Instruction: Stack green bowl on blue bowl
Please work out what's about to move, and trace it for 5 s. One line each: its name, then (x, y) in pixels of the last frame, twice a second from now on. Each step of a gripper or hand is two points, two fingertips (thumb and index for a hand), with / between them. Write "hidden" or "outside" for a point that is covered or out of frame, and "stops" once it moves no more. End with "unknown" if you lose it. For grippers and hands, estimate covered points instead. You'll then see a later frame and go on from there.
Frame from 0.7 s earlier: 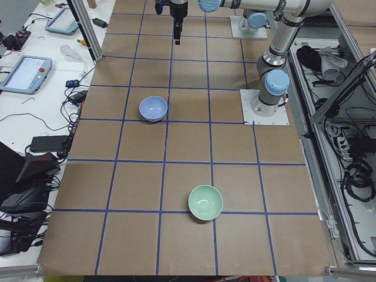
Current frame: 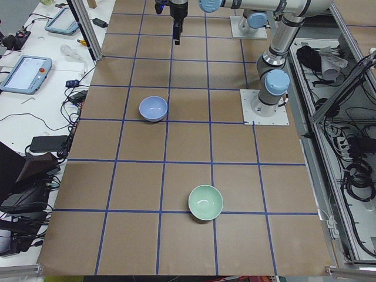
robot gripper: (177, 45)/(178, 40) (177, 73)/(184, 64) (177, 101)/(190, 88) (182, 134)/(201, 122) (193, 171)/(217, 165) (201, 191)/(225, 188) (204, 196)/(227, 195) (208, 202)/(229, 202) (212, 205)/(226, 206) (216, 208)/(222, 208) (216, 208)/(220, 209)

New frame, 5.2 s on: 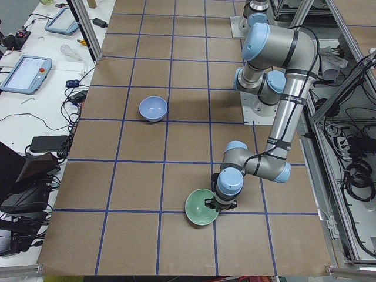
green bowl: (203, 207) (181, 180) (158, 145) (138, 102) (141, 89) (147, 96) (151, 102) (153, 106) stops
robot gripper: (216, 209)/(220, 209) (196, 182)/(201, 183) (175, 149)/(179, 150) (154, 107)/(158, 108) (155, 92)/(159, 94) (161, 99)/(164, 100) (162, 103)/(166, 104) (162, 105)/(168, 106) (163, 89)/(174, 86) (165, 73)/(180, 67) (169, 58)/(181, 51)
human hand: outside outside outside (20, 19)/(25, 16) (15, 13)/(20, 11) (16, 13)/(21, 11) (17, 14)/(22, 11) stops

